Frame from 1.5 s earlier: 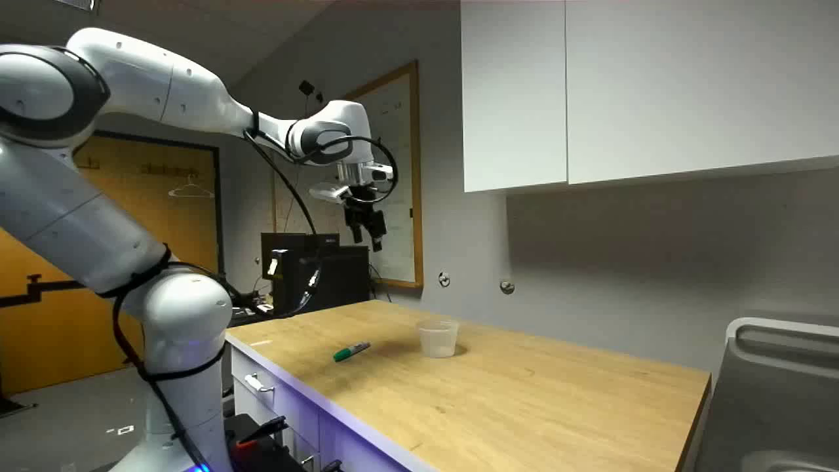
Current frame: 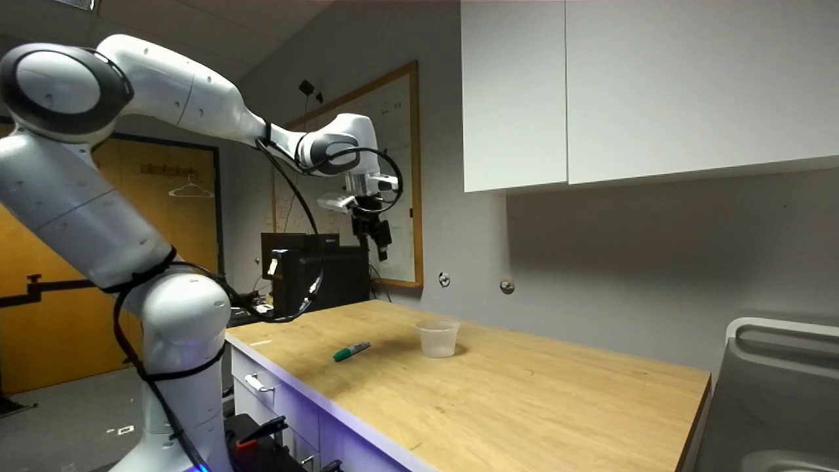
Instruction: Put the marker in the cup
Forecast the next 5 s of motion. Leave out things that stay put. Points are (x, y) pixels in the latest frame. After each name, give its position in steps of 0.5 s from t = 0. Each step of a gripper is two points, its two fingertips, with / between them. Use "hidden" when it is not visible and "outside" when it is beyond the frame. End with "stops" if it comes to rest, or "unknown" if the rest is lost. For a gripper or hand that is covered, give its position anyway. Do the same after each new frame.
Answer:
green marker: (351, 351) (351, 351) (351, 351) (351, 351) (351, 351) (353, 341) (377, 310) (412, 276) (443, 275) (449, 296) (451, 315)
gripper: (383, 258)/(366, 251) (384, 303)/(366, 296) (372, 330)/(352, 325) (365, 344)/(344, 338) (361, 350)/(349, 346) (360, 343)/(356, 341) (382, 303)/(379, 302) (421, 269)/(418, 268) (455, 269)/(453, 267) (455, 293)/(454, 291) (452, 305)/(451, 302)

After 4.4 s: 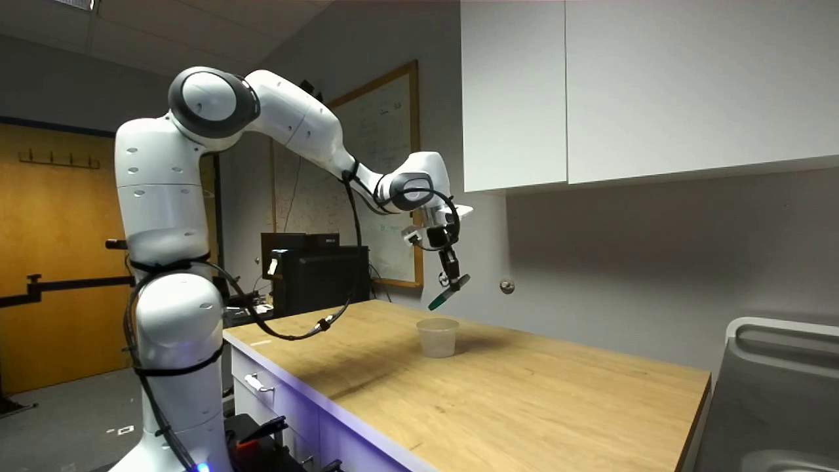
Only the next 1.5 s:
green marker: (448, 292) (451, 311) (452, 324) (442, 333)
gripper: (457, 289)/(455, 287) (452, 303)/(451, 301) stops

